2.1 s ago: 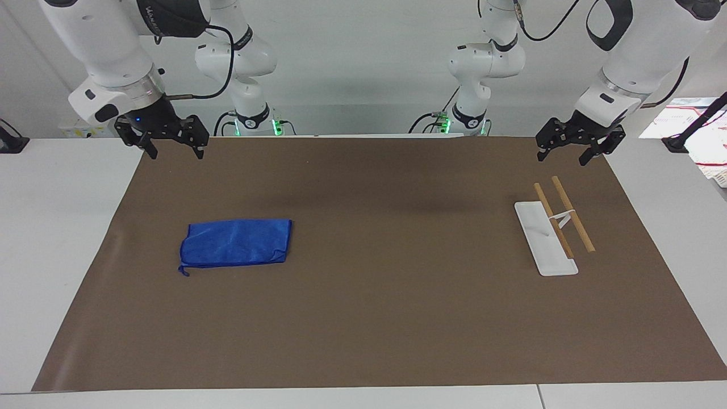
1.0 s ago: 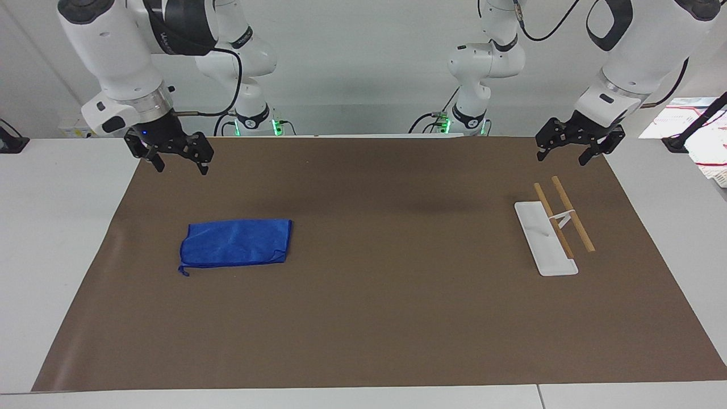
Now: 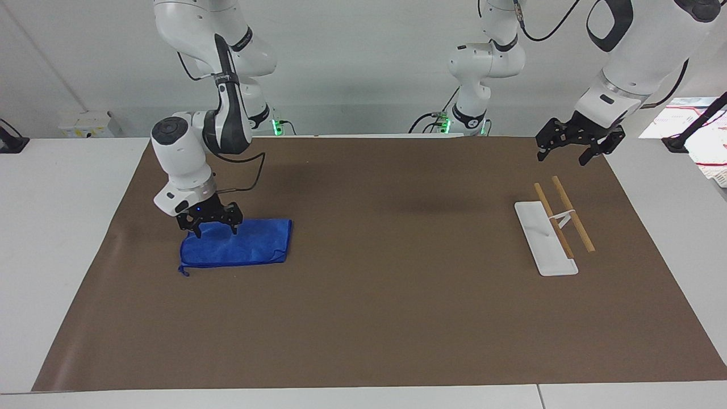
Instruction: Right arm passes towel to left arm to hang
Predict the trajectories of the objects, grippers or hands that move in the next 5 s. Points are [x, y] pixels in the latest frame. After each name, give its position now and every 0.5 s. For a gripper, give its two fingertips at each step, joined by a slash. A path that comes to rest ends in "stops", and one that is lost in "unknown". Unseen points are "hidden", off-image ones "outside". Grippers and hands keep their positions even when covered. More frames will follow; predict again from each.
blue towel: [235, 243] [235, 243] [235, 243] [240, 245] [259, 234] [300, 209] [367, 201] [428, 201] [439, 201] stops
robot's left gripper: [542, 158]/[581, 162] [541, 159]/[580, 162] [542, 159]/[580, 162] [542, 159]/[581, 162] [541, 159]/[579, 163] [545, 164]/[583, 167] [528, 176]/[558, 172] [482, 198]/[491, 181] [471, 219]/[461, 194] [469, 233]/[457, 209] [458, 226]/[455, 221]
robot's right gripper: [201, 236]/[234, 233] [207, 247]/[239, 243] [217, 249]/[232, 247] [231, 246]/[232, 246] [234, 229]/[235, 229] [282, 191]/[283, 191] [369, 185]/[370, 185] [422, 189]/[422, 189] [439, 189]/[439, 189] stops

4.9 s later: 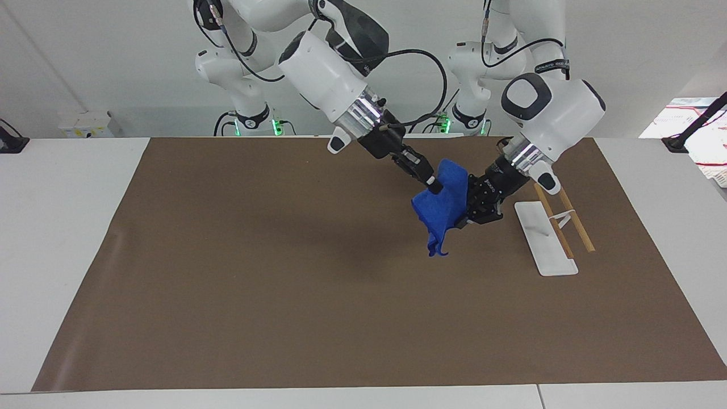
blue towel: [443, 202] [447, 202] [456, 239] [498, 235] [551, 225] [566, 220] [576, 218] [575, 219] [560, 225] stops
robot's left gripper: [459, 228]/[455, 219] [467, 223]/[466, 222] [498, 225]/[498, 225] [533, 223]/[533, 222] [581, 212]/[582, 212] [621, 208]/[621, 208] [637, 210]/[637, 210] [629, 212]/[629, 210] [624, 226]/[628, 207] [612, 217]/[634, 200] [546, 205]/[580, 198]
robot's right gripper: [437, 191]/[438, 191] [437, 192]/[437, 192] [383, 225]/[396, 227] [264, 242]/[298, 243] [208, 201]/[245, 205] [172, 168]/[212, 174] [134, 154]/[174, 160] [143, 153]/[184, 158] [152, 153]/[193, 157] stops

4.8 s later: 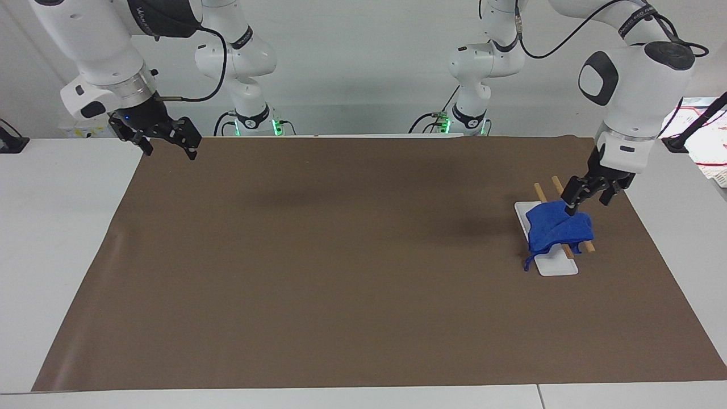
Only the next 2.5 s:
robot's left gripper: [572, 213]/[604, 203] [535, 186]/[570, 180] [551, 172]/[585, 166] stops

